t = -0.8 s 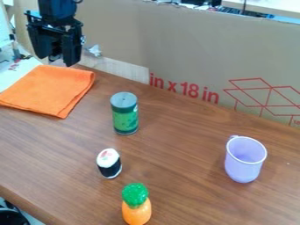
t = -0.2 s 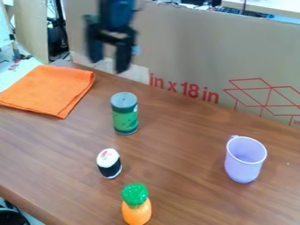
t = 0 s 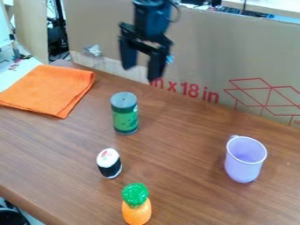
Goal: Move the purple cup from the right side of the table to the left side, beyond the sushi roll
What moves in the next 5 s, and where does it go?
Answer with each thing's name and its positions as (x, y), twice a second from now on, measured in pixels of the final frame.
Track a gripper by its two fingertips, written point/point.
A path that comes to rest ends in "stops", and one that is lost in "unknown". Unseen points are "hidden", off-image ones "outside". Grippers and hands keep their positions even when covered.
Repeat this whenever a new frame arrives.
purple plastic cup: (245, 159) (245, 159) (245, 159) (245, 159) (245, 159) (245, 159) (246, 161) (246, 151) (192, 116) (108, 90) (48, 107)
black robot gripper: (128, 68)/(153, 80) (170, 86)/(196, 98) (200, 100)/(227, 114) (218, 114)/(245, 131) (225, 130)/(251, 147) (220, 140)/(247, 158) (224, 152)/(240, 160) (226, 145)/(237, 147) (170, 111)/(181, 112) (84, 87)/(95, 89) (25, 107)/(35, 109)

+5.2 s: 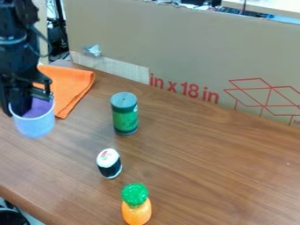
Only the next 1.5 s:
purple plastic cup: (33, 113) (36, 131) (21, 149) (16, 158)
black robot gripper: (10, 115)/(20, 116) (16, 131)/(25, 131) (5, 149)/(11, 151) (0, 148)/(11, 157)

